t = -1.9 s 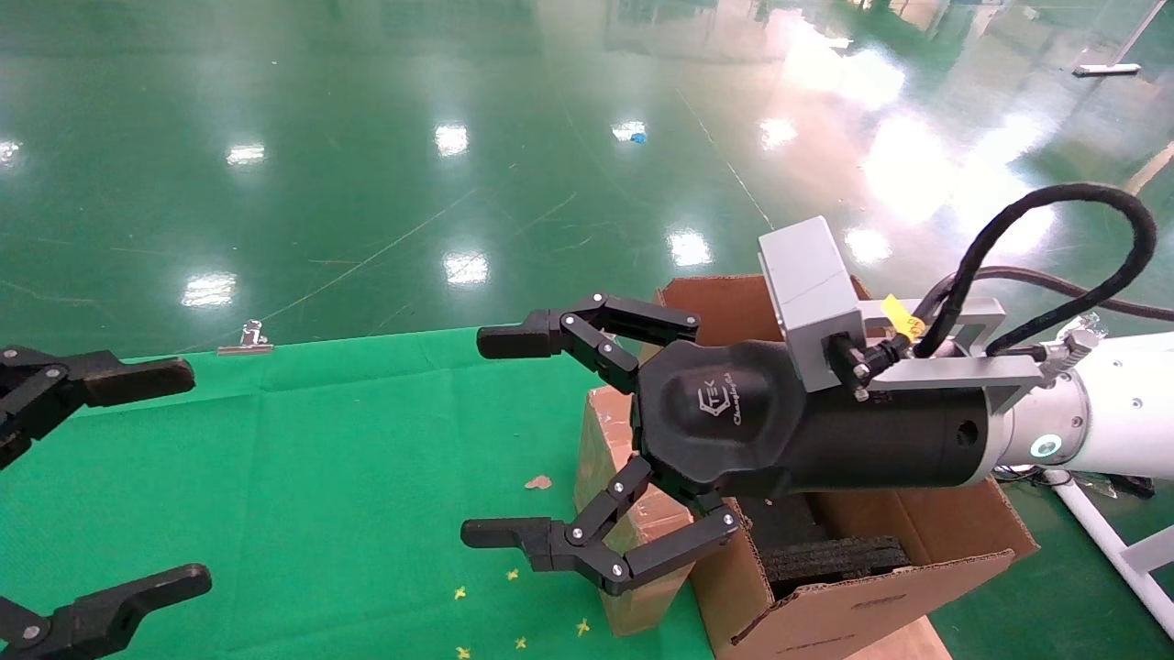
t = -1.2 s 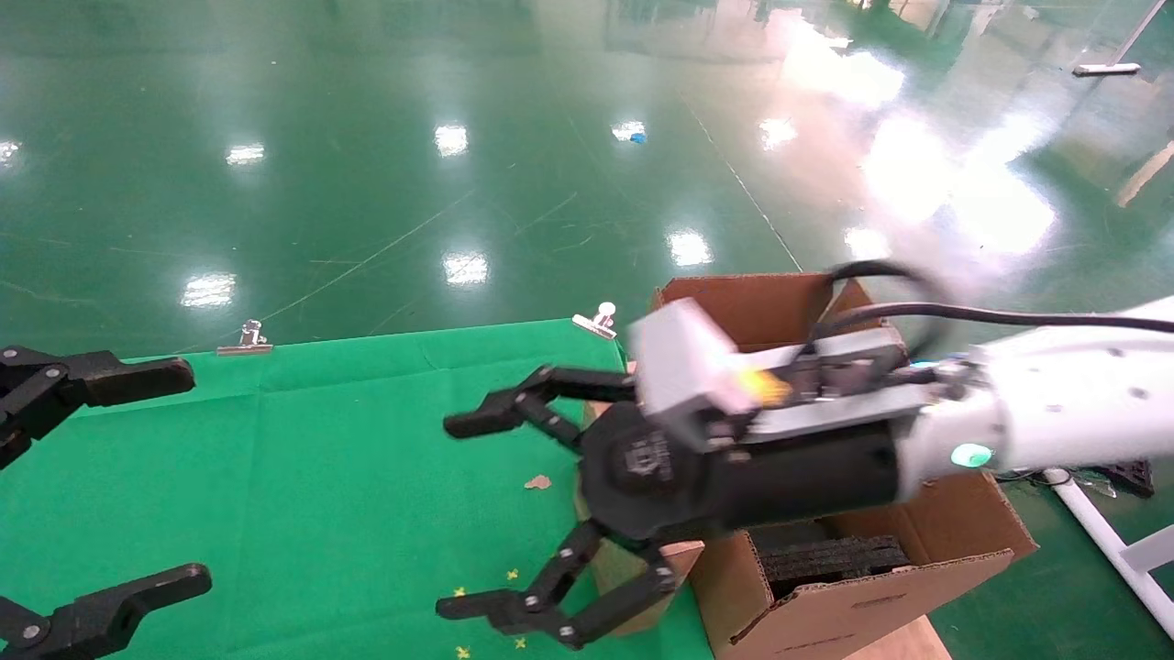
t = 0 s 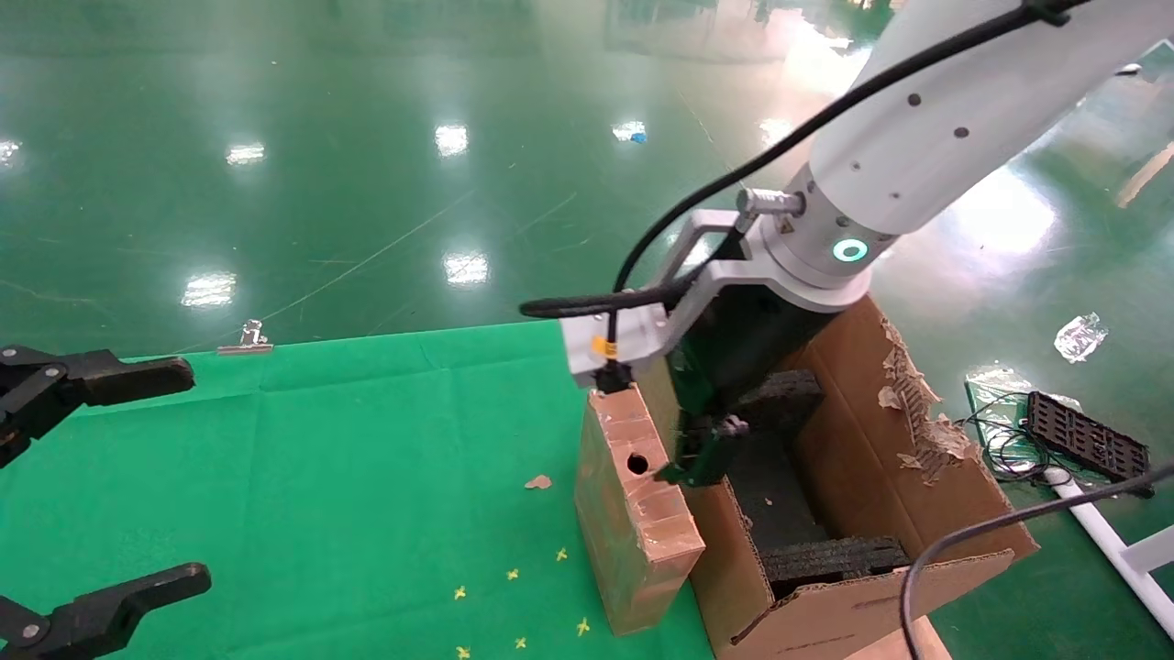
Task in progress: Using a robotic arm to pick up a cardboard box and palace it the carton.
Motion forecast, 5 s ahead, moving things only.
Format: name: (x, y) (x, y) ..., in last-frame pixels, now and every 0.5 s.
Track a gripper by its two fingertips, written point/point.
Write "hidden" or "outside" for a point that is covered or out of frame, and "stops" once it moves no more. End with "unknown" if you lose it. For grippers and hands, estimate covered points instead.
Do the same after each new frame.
small brown cardboard box: (635, 510) (635, 510) (635, 510) (635, 510) (635, 510) (635, 510) (638, 509) (642, 508) (635, 500) (768, 278) (855, 197)
robot's right gripper: (634, 494)/(609, 405) (658, 531)/(632, 444) (655, 530)/(632, 443) (621, 494)/(644, 417) (587, 481)/(642, 435) (593, 512)/(650, 468) (597, 524)/(652, 479) (609, 532)/(651, 497) (604, 472)/(624, 457) (692, 213)/(704, 207) (862, 265)/(874, 261)

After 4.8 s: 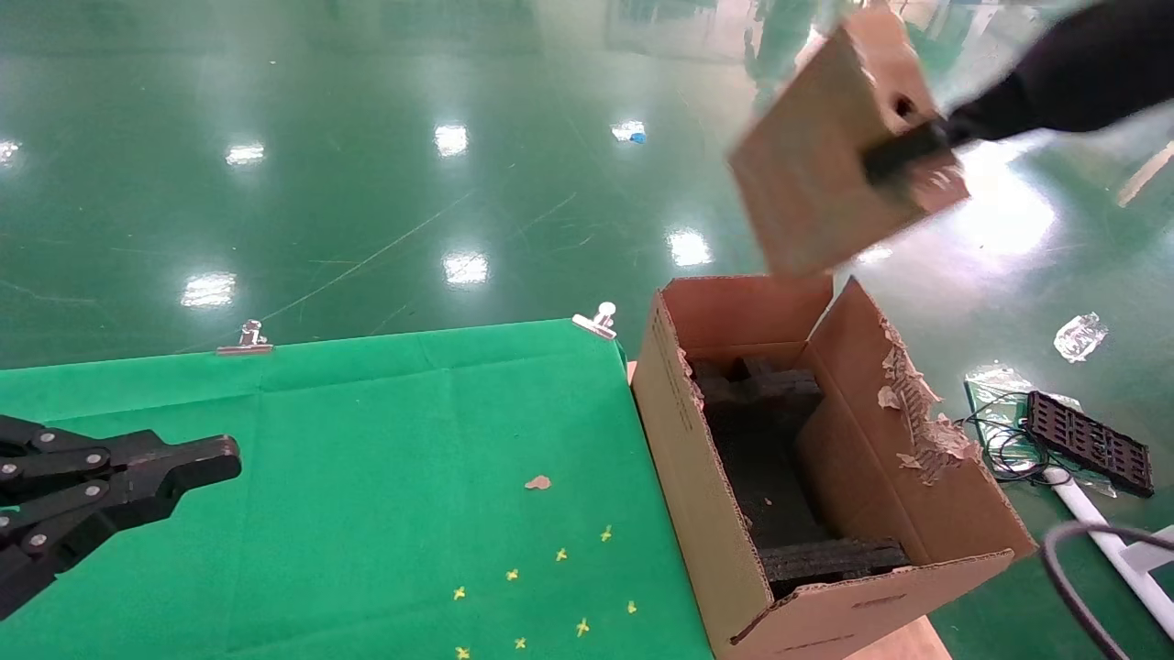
small brown cardboard box: (848, 145) (866, 276) (884, 407) (869, 448) (854, 465) (842, 475) (831, 484) stops
robot's right gripper: (819, 205)/(832, 201) (880, 351)/(892, 349) (883, 418)/(896, 416) (858, 457)/(870, 455) (843, 478)/(854, 475) (849, 471)/(863, 467) (840, 458)/(870, 450) (826, 329)/(875, 314) (822, 217)/(882, 194) (685, 277)/(731, 250) (551, 347)/(587, 305)

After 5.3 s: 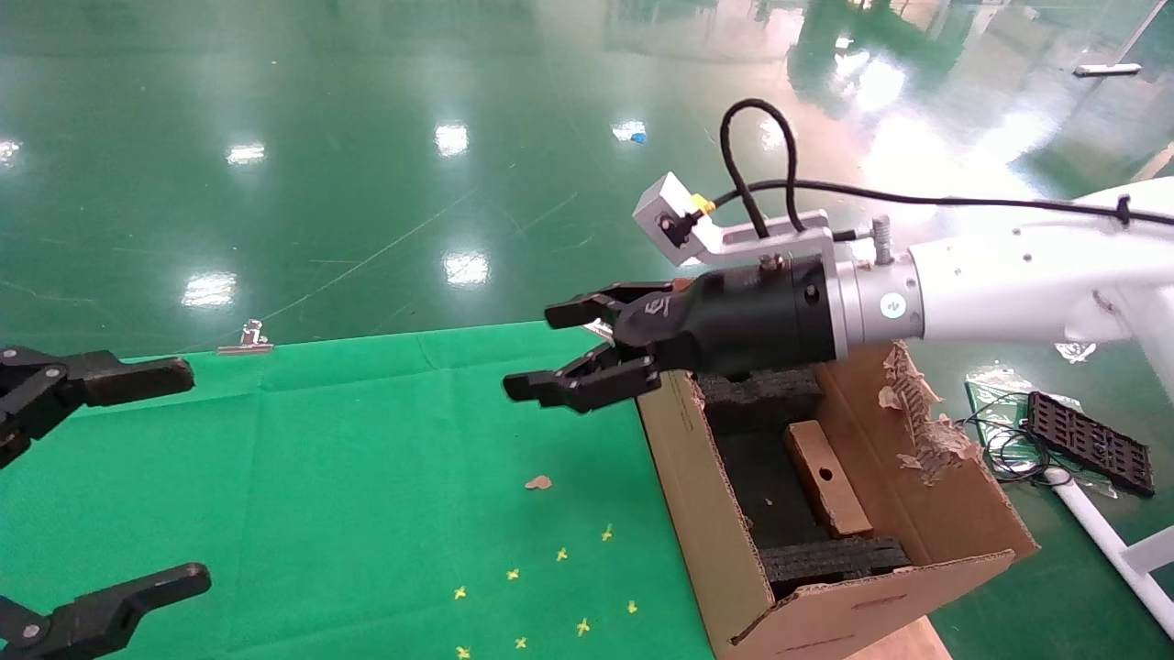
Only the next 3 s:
robot's right gripper: (497, 378)/(529, 320) (451, 441)/(474, 334) (449, 530)/(461, 361) (449, 524)/(462, 359) stops

